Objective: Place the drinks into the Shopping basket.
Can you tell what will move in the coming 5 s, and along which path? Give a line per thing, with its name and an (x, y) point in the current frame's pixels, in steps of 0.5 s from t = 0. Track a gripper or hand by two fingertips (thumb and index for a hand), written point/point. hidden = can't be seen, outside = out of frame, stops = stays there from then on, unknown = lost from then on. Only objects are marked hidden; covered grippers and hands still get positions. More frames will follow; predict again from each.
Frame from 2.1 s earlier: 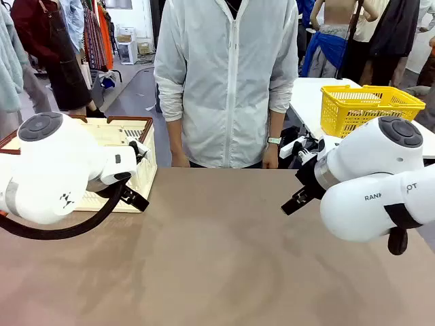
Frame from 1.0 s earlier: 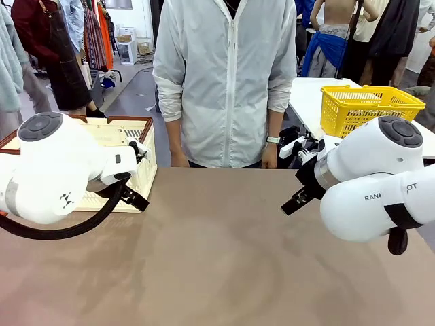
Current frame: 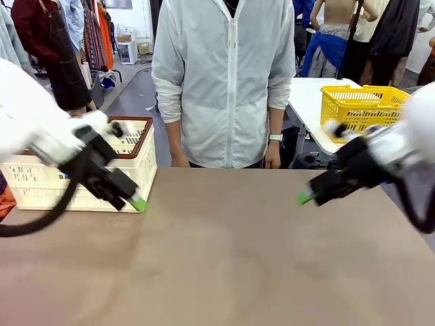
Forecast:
blue drink can: hidden hidden hidden (354, 111) (310, 97) (232, 135) (226, 203) (225, 266) stops
hand on the left: (188, 173)/(182, 181) (189, 172)/(183, 181) (189, 172)/(183, 181) (190, 171)/(184, 181) (215, 147)/(213, 155) (234, 135)/(232, 146) (236, 198)/(217, 212) (238, 262)/(212, 280) (240, 259)/(205, 278) (237, 235)/(203, 255) (210, 171)/(197, 185)
hand on the right: (266, 167)/(273, 172) (294, 144)/(301, 148) (321, 122)/(329, 123) (349, 99)/(358, 99) (309, 85)/(318, 89) (242, 117)/(250, 133) (264, 164)/(269, 168) (263, 162)/(267, 165) (264, 164)/(267, 167) (263, 166)/(267, 170) (250, 169)/(256, 175)
robot's left gripper: (141, 208)/(122, 206) outside outside outside outside outside outside outside outside outside (64, 172)/(35, 187)
robot's right gripper: (319, 201)/(301, 199) outside outside outside stops

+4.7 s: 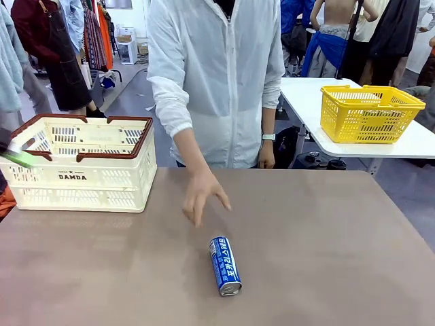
green drink can: hidden hidden hidden hidden hidden hidden (376, 89) (374, 127) (372, 175) (370, 223) (370, 223)
hand on the left: (230, 209)/(198, 226) (197, 146)/(197, 158) (180, 159)/(177, 170) (167, 170)/(162, 179) outside outside outside outside outside (183, 164)/(177, 170) (181, 164)/(175, 170)
hand on the right: (261, 167)/(266, 172) (243, 170)/(249, 177) (245, 169)/(251, 176) (257, 162)/(263, 167) (304, 129)/(312, 128) (335, 108)/(345, 105) (366, 86)/(377, 81) (371, 120)/(386, 116) (369, 166)/(389, 166) (368, 213)/(392, 217) (358, 207)/(397, 213)
robot's left gripper: (22, 162)/outside (18, 159)/outside outside (147, 192)/(112, 203) (229, 253)/(187, 262) (228, 251)/(187, 260) (259, 256)/(220, 266) (247, 267)/(211, 272) (244, 269)/(209, 274) (235, 269)/(213, 272) (233, 268)/(212, 271)

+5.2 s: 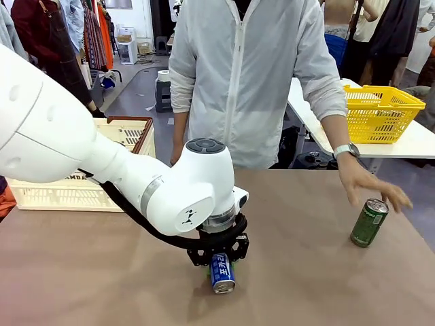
blue drink can: (220, 264) (193, 242) (37, 166) (29, 161) (22, 156) (56, 115) (64, 131) (70, 143) (78, 155) (92, 175) (106, 181)
green drink can: hidden hidden hidden hidden hidden hidden hidden hidden (394, 67) (360, 94) (265, 137)
hand on the left: (180, 164)/(174, 170) outside (171, 170)/(166, 180) (171, 170)/(166, 180) (171, 170)/(166, 180) (186, 170)/(181, 179) (201, 170)/(196, 180) (202, 170)/(196, 180) (202, 170)/(197, 180) (205, 167)/(200, 176) (211, 154)/(208, 163)
hand on the right: (355, 205)/(399, 212) (267, 165)/(273, 170) (247, 170)/(253, 179) (254, 169)/(260, 174) (261, 167)/(267, 170) (323, 106)/(334, 105) (369, 111)/(381, 111) (376, 114)/(388, 115) (393, 74)/(398, 61) (355, 86)/(371, 85) (261, 127)/(274, 142)
robot's left gripper: (231, 266)/(210, 269) (199, 242)/(176, 242) (64, 171)/(32, 176) (30, 179)/outside (41, 155)/(11, 158) (76, 122)/(59, 118) (79, 140)/(62, 138) (83, 147)/(66, 146) (92, 162)/(76, 160) (98, 164)/(80, 163) (100, 156)/(74, 154)

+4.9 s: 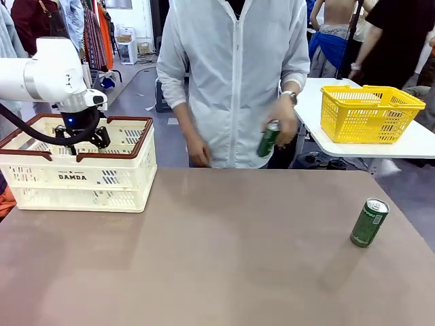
green drink can: (269, 139) (248, 130) (227, 122) (214, 121) (213, 125) (215, 125) (215, 124) (215, 123) (235, 145) (255, 167) (277, 195)
hand on the left: (211, 157)/(207, 166) (213, 140)/(212, 150) (215, 123)/(216, 134) (212, 115)/(214, 130) (212, 117)/(213, 134) (213, 116)/(215, 134) (213, 115)/(215, 133) (214, 114)/(215, 132) (234, 135)/(233, 154) (255, 156)/(252, 176) (277, 183)/(272, 203)
hand on the right: (265, 129)/(279, 144) (245, 119)/(258, 136) (224, 109)/(237, 128) (236, 129)/(239, 143) (268, 170)/(273, 177) (258, 170)/(264, 179) (262, 170)/(268, 179) (262, 170)/(267, 179) (263, 170)/(269, 178) (265, 169)/(271, 177) (268, 168)/(273, 176)
robot's left gripper: (101, 157)/(74, 156) (88, 138)/(59, 140) (33, 90)/(16, 121) outside stops
robot's right gripper: outside outside outside outside outside outside outside outside outside/(420, 201) (430, 185)/(400, 192) (391, 201)/(362, 205)

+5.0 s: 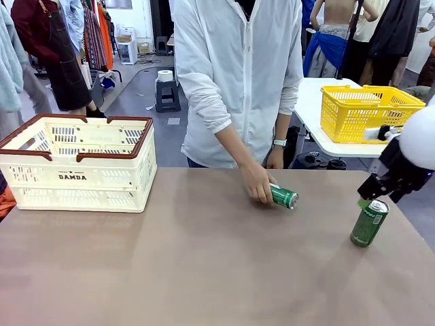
hand on the left: (277, 183)/(272, 203) (281, 190)/(275, 211) (283, 189)/(275, 209) (240, 181)/(232, 198) (196, 174)/(189, 186) (168, 169)/(162, 179) (162, 167)/(156, 177) (166, 168)/(159, 177) (173, 170)/(167, 179) (181, 171)/(174, 181) (186, 172)/(179, 181)
hand on the right: (268, 168)/(273, 176) (268, 168)/(273, 176) (267, 168)/(273, 176) (257, 169)/(263, 177) (247, 169)/(253, 177) (240, 170)/(246, 178) (240, 172)/(246, 180) (245, 169)/(251, 177) (250, 170)/(256, 178) (255, 171)/(260, 179) (258, 172)/(264, 180)
robot's right gripper: (391, 201)/(362, 205) outside/(404, 203) (434, 210)/(402, 204) (391, 207)/(363, 207) (383, 210)/(355, 211) (384, 209)/(355, 210) (388, 202)/(359, 203) (396, 197)/(367, 199) (387, 212)/(359, 214) (381, 216)/(358, 219) (378, 217)/(361, 220)

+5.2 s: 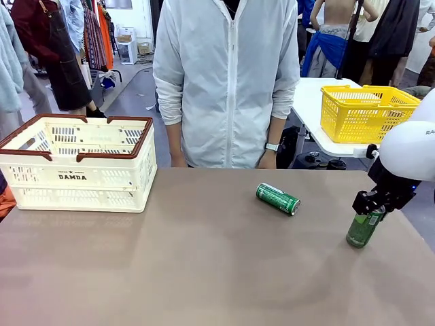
green drink can: (365, 224) (386, 191) (409, 190) (358, 190) (243, 203) (166, 232) (158, 249) stops
hand on the right: (259, 172)/(265, 180) (260, 173)/(266, 181) (262, 173)/(267, 181) (262, 173)/(268, 181) (262, 173)/(268, 181) outside outside outside outside outside (400, 79)/(404, 69)
robot's right gripper: (378, 217)/(361, 219) (402, 184)/(383, 186) (425, 180)/(404, 182) (386, 176)/(363, 177) (232, 189)/(207, 192) (174, 235)/(152, 242) (170, 237)/(148, 246) (177, 229)/(141, 243) (215, 172)/(177, 172) (378, 178)/(364, 148) outside

